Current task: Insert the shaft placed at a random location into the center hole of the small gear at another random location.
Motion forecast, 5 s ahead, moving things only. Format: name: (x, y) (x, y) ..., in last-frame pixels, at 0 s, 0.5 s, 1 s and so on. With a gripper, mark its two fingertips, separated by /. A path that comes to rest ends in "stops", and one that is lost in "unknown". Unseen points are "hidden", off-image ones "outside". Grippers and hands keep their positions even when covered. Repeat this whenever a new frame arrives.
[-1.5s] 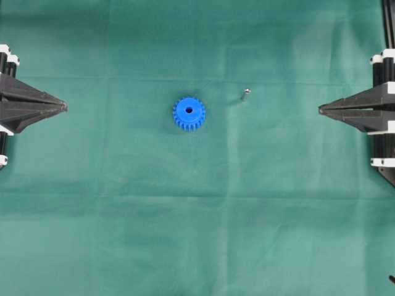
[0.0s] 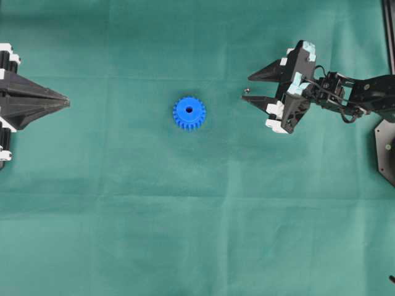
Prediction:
small metal shaft: (246, 94) (247, 91) (244, 89) (224, 95) (203, 101) (188, 106) (189, 107) (188, 109) stops
robot's right gripper: (245, 97)/(255, 74) (246, 96)/(250, 86) (249, 86)/(253, 76) (198, 97)/(201, 85) (187, 101)/(190, 90) (187, 107)/(190, 96) (188, 110)/(191, 100) (188, 112)/(191, 102) (186, 119)/(193, 96) (185, 114)/(195, 81) (216, 117)/(224, 83)

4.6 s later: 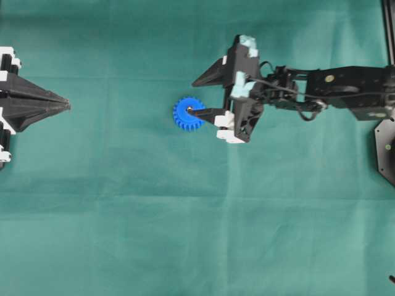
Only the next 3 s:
robot's right gripper: (188, 113)/(198, 79) (225, 120)/(233, 85) (269, 123)/(275, 87) stops

